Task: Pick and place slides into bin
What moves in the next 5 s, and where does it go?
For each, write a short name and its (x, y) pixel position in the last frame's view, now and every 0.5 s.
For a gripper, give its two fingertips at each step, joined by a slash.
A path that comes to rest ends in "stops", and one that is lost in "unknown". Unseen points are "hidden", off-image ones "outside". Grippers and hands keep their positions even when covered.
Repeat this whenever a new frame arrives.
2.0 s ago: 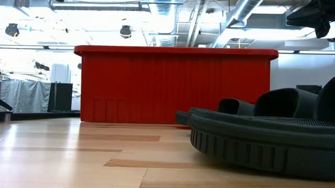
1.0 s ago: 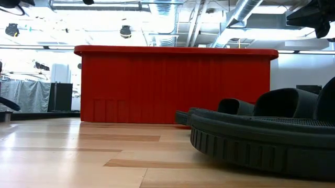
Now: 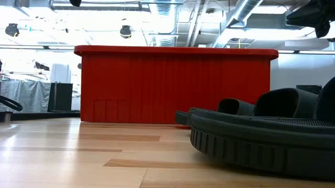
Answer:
black slide sandal: (288, 136) (288, 136) (288, 136) (288, 136) (288, 136) (288, 136) (288, 136) (288, 136) (289, 128) (291, 115) (304, 113)
robot's right gripper: (286, 19)/(286, 23) (286, 9)/(285, 14) outside outside (282, 15)/(281, 19) (317, 30)/(314, 35) outside outside outside outside outside

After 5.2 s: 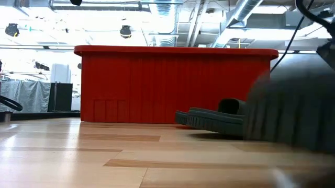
black slide sandal: (311, 112) (315, 106) (295, 94) (236, 48) (183, 3) (181, 1) (178, 14) (182, 19) (183, 23) stops
robot's right gripper: outside outside outside (284, 18)/(284, 18) (234, 1)/(234, 1) outside (206, 3)/(206, 3) (207, 6)/(207, 6) (207, 9)/(207, 9) stops

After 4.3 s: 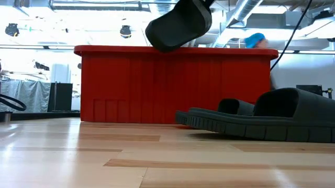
black slide sandal: (181, 24) (181, 23) (181, 23) (179, 21) (174, 19) (168, 16) (163, 11) (167, 6) (173, 2) (173, 1) (167, 24)
robot's left gripper: outside outside outside outside outside outside outside outside outside outside (157, 11)/(157, 11)
robot's right gripper: (206, 10)/(206, 10) (205, 10)/(205, 10) (207, 9)/(207, 9) (205, 9)/(205, 9) (202, 7)/(202, 7) (198, 3)/(198, 3) (197, 1)/(197, 1) (197, 0)/(198, 1) (209, 4)/(210, 1) outside outside

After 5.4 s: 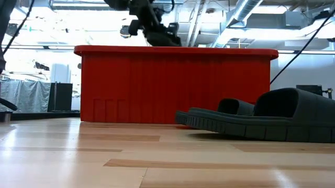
robot's left gripper: (161, 37)/(161, 37) (159, 60)/(159, 60) (152, 77)/(152, 77) (147, 81)/(147, 81) (145, 85)/(145, 85) (145, 85)/(146, 85) (145, 86)/(146, 86) (144, 87)/(149, 87) (147, 85)/(151, 85) (150, 95)/(154, 95) (149, 94)/(153, 94)

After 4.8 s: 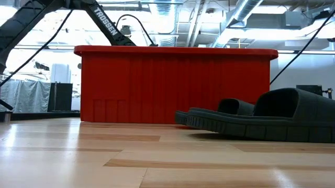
robot's left gripper: (150, 95)/(154, 95) (150, 88)/(153, 89) (148, 88)/(152, 90) (150, 90)/(155, 91) (149, 94)/(157, 96) (149, 77)/(157, 78) (153, 19)/(161, 15) outside outside outside outside
robot's right gripper: outside outside outside outside outside outside outside outside (268, 12)/(276, 17) (320, 37)/outside outside

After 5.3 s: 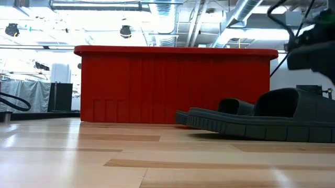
black slide sandal: (275, 119) (277, 111) (278, 111) (280, 115) (275, 102) (255, 72) (209, 33) (181, 7) (184, 12) (187, 20) (191, 36)
robot's right gripper: outside outside outside outside outside (310, 18)/(310, 18) outside outside outside outside (205, 20)/(205, 20)

